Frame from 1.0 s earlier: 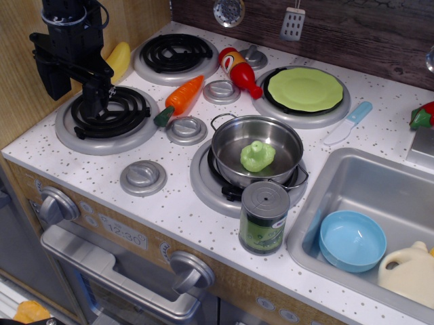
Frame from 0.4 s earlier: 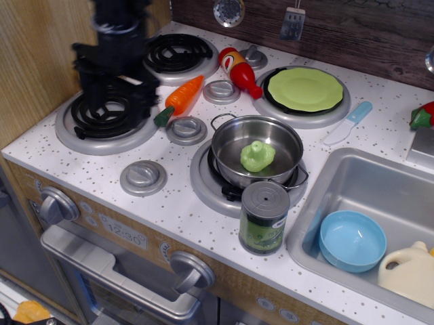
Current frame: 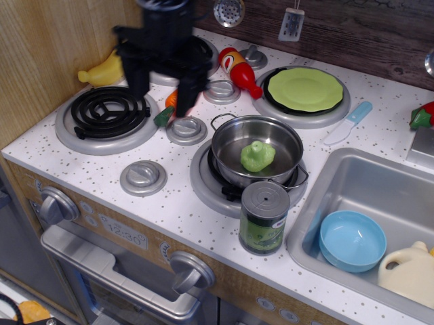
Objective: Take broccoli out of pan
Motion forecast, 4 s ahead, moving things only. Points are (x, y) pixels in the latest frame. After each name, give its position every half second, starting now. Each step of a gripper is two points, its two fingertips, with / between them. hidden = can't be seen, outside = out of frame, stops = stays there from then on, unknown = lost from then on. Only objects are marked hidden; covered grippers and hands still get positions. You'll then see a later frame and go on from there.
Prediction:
green toy broccoli: (258, 156) (258, 156) (258, 156) (256, 156) (249, 155) (243, 145) (229, 107) (217, 99) (222, 102)
black robot gripper: (138, 98)/(181, 116) (193, 104)/(235, 124) (227, 123)/(269, 142) (230, 138)/(272, 156) (228, 154)/(267, 172) (226, 144)/(259, 161) (211, 106)/(242, 125) (201, 96)/(228, 116) (199, 101)/(230, 121)

